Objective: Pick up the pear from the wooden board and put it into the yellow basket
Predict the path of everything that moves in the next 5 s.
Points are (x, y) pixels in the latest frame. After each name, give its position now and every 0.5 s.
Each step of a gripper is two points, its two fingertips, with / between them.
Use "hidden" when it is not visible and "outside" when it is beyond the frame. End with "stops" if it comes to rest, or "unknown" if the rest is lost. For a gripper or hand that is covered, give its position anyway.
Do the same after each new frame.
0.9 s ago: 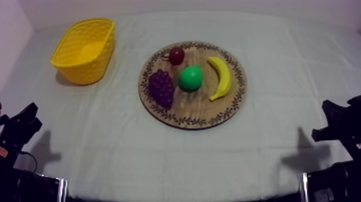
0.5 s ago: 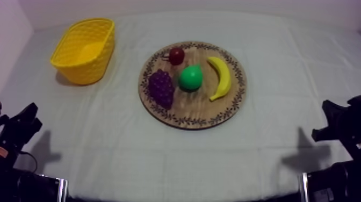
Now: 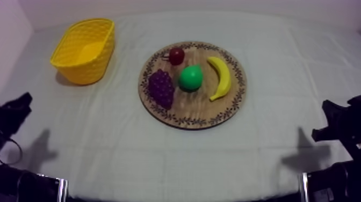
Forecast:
green pear: (191, 78) (191, 78) (191, 78) (191, 78) (191, 78) (191, 78) (191, 78) (191, 78) (191, 78) (191, 63) (163, 33)
robot's left gripper: (29, 97)/(29, 97) (21, 7)/(21, 7) outside (148, 14)/(154, 15) (148, 17)/(181, 27) (153, 26)/(189, 38) (156, 43)/(192, 54) (171, 64)/(206, 75) (174, 78)/(205, 87) (180, 77)/(203, 84) (155, 31)/(182, 35)

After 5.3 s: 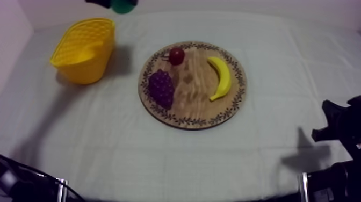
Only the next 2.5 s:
green pear: (122, 2) (106, 28) (89, 54) (93, 55) stops
robot's left gripper: (108, 12)/(135, 11) (79, 43)/(101, 41) (81, 58)/(102, 56) (81, 47)/(86, 47) (55, 32)/(55, 32) (34, 91)/(34, 91)

